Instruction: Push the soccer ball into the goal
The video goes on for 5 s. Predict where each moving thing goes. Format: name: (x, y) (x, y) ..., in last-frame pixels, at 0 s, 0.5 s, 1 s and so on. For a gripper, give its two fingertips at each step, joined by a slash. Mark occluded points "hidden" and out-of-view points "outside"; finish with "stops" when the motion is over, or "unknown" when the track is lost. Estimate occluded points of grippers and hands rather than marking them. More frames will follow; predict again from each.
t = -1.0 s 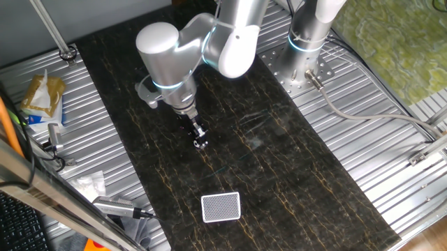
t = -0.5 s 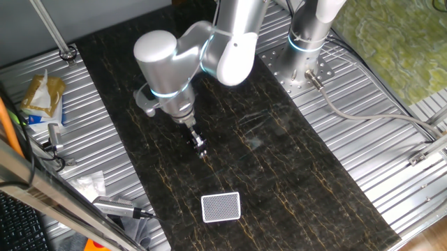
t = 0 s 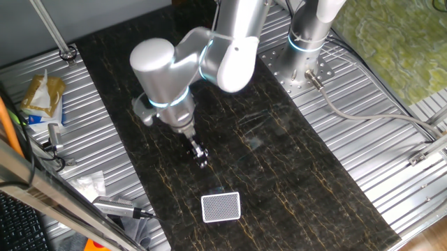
small black and white soccer ball: (203, 153) (205, 155) (208, 158) (211, 161) (211, 158) (211, 155) (210, 155) (210, 155) (210, 155) (210, 155) (210, 160)
gripper: (204, 169)/(198, 161) (204, 168)/(198, 159) (206, 164)/(200, 156) (211, 168)/(206, 160) (210, 174)/(205, 166) (209, 173)/(204, 164) (210, 161)/(204, 152) (211, 154)/(205, 146) (210, 151)/(207, 148) stops

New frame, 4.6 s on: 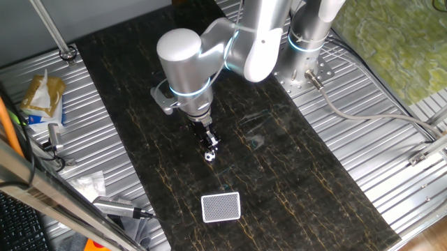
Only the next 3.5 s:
small black and white soccer ball: (210, 155) (210, 162) (211, 168) (212, 174) (215, 191) (219, 208) stops
gripper: (212, 152)/(208, 148) (211, 152)/(208, 148) (210, 157)/(207, 153) (209, 169)/(206, 165) stops

